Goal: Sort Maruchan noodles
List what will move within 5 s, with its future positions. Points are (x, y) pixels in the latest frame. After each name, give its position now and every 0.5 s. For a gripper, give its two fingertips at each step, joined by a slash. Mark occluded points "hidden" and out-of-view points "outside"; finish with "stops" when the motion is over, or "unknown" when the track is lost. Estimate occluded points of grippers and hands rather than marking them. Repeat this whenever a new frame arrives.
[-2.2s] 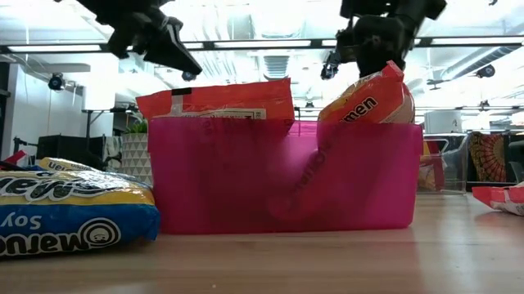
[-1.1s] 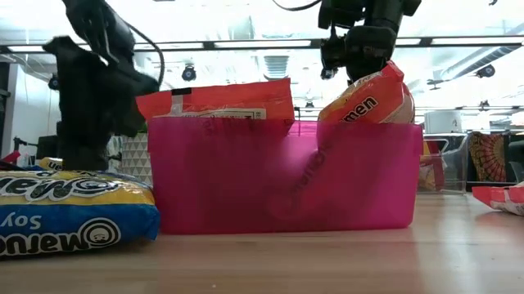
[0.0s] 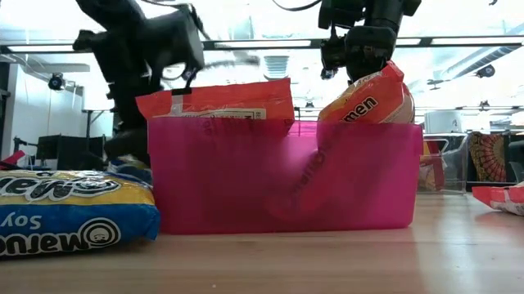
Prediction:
blue and yellow soy ramen packet: (142, 176) (147, 178) (151, 180) (165, 181) hidden hidden hidden hidden hidden hidden hidden
robot's left gripper: (168, 180)/(168, 180) (152, 150)/(152, 150) (162, 174)/(162, 174) (191, 158)/(191, 158) (167, 157)/(167, 157) (153, 191)/(153, 191) (159, 200)/(159, 200) (162, 199)/(162, 199) (165, 197)/(165, 197) (167, 191)/(167, 191) (181, 131)/(181, 131)
robot's right gripper: (354, 116)/(354, 118) (351, 117)/(351, 119) (316, 110)/(317, 113) (304, 105)/(310, 114) (269, 94)/(281, 109) (232, 128)/(247, 143) (220, 145)/(236, 161) (211, 158)/(226, 175) (201, 159)/(211, 173) (206, 155)/(206, 156) (235, 114)/(235, 114)

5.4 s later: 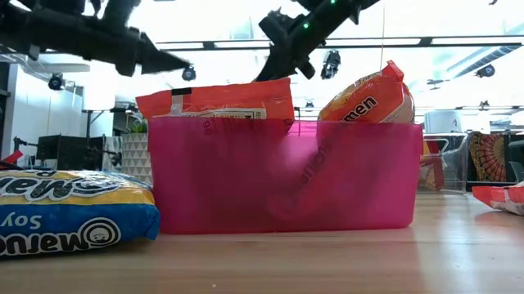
orange chicken ramen packet: hidden hidden hidden hidden hidden hidden hidden hidden hidden (43, 174) (134, 177)
robot's left gripper: (188, 66)/(188, 66) (186, 52)/(186, 52) (186, 57)/(186, 57) (186, 59)/(186, 59) (186, 61)/(186, 61) (189, 46)/(189, 46) (150, 91)/(150, 91) (91, 140)/(82, 138) (83, 169)/(71, 171) (94, 184)/(90, 186) (187, 134)/(187, 134)
robot's right gripper: (262, 80)/(262, 80) (261, 93)/(261, 93) (263, 130)/(263, 130) (266, 142)/(266, 142) (263, 131)/(267, 129) (273, 73)/(277, 76) (297, 56)/(298, 62) (307, 50)/(307, 57) (310, 63)/(309, 69) (307, 59)/(307, 66) (304, 54)/(304, 61)

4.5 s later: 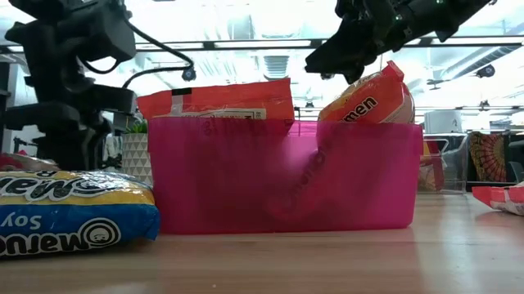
orange chicken ramen packet: (34, 174) (132, 176) (156, 183) hidden hidden hidden hidden hidden hidden hidden hidden
robot's left gripper: (91, 186)/(86, 188) (182, 139)/(182, 139) (146, 158)/(146, 158) (155, 177)/(155, 177) (157, 197)/(157, 197) (171, 206)/(171, 206) (173, 205)/(173, 205) (177, 201)/(177, 201) (183, 181)/(183, 181) (182, 130)/(182, 130) (184, 89)/(184, 89)
robot's right gripper: (308, 60)/(307, 66) (304, 55)/(304, 62) (297, 72)/(300, 79) (265, 104)/(269, 111) (239, 133)/(255, 148) (228, 159)/(250, 176) (205, 143)/(220, 165) (209, 156)/(215, 163) (211, 141)/(211, 141) (241, 93)/(241, 93) (330, 74)/(330, 74)

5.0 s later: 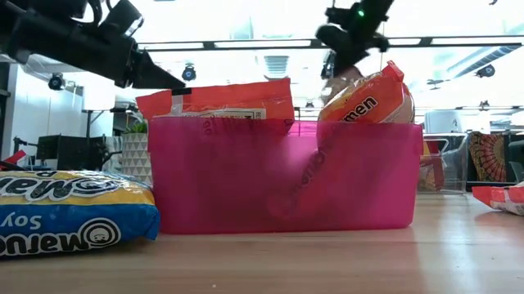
robot's left gripper: (184, 87)/(184, 87) (185, 82)/(185, 82) (185, 82)/(185, 82) (185, 82)/(185, 82) (185, 83)/(185, 83) (185, 83)/(185, 83) (188, 77)/(188, 77) (202, 86)/(202, 86) (203, 126)/(203, 126) (217, 157)/(217, 157) (216, 193)/(216, 193)
robot's right gripper: (335, 74)/(335, 74) (392, 109)/(392, 109) (392, 137)/(393, 137) (385, 138)/(397, 135) (357, 101)/(368, 104) (331, 84)/(337, 93) (364, 132)/(371, 141) (345, 183)/(352, 188) (292, 161)/(298, 165) (292, 148)/(303, 159) (281, 166)/(301, 181)

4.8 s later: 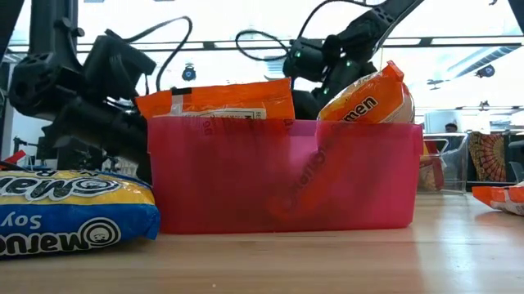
orange chicken ramen packet: hidden hidden hidden hidden hidden (255, 54) (261, 65) (268, 79) (275, 93) (279, 102) (282, 110)
robot's left gripper: (223, 179)/(223, 179) (215, 194)/(215, 194) (215, 194)/(215, 194) (216, 190)/(216, 190) (195, 130)/(195, 130) (185, 59)/(185, 59) stops
robot's right gripper: (288, 159)/(306, 173) (260, 163)/(281, 186) (238, 153)/(252, 177) (241, 159)/(243, 164) (240, 123)/(240, 124) (251, 34)/(251, 34) (276, 48)/(276, 48) (274, 68)/(274, 69) (282, 66)/(282, 66) (291, 77)/(290, 78) (300, 63)/(296, 67)

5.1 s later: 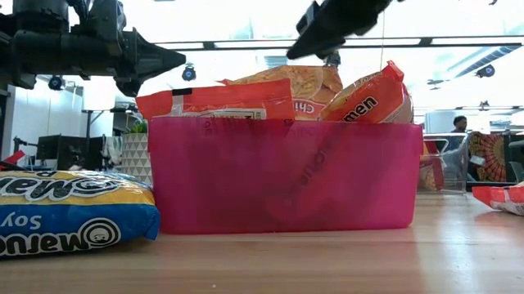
orange chicken ramen packet: (282, 111) (282, 111) (282, 140) stops
blue and yellow soy ramen packet: (72, 212) (72, 212) (72, 212) (72, 212) (72, 212) (72, 212) (72, 212) (72, 212) (72, 212) (71, 210) (68, 198)
robot's left gripper: (185, 60)/(185, 60) (185, 61)/(185, 61) (185, 62)/(185, 62) (185, 63)/(185, 63) (185, 62)/(185, 62) (185, 62)/(185, 62) (191, 43)/(191, 43) (206, 56)/(206, 56) (123, 106)/(123, 106) (45, 161)/(28, 145) (42, 225)/(5, 218)
robot's right gripper: (297, 50)/(293, 55) (260, 48)/(260, 48) (252, 112)/(252, 112) (257, 79)/(257, 79) (244, 113)/(244, 113) (253, 79)/(253, 79) (345, 54)/(345, 54) (392, 103)/(392, 103) (327, 68)/(327, 68) (316, 44)/(316, 44) (314, 49)/(314, 49)

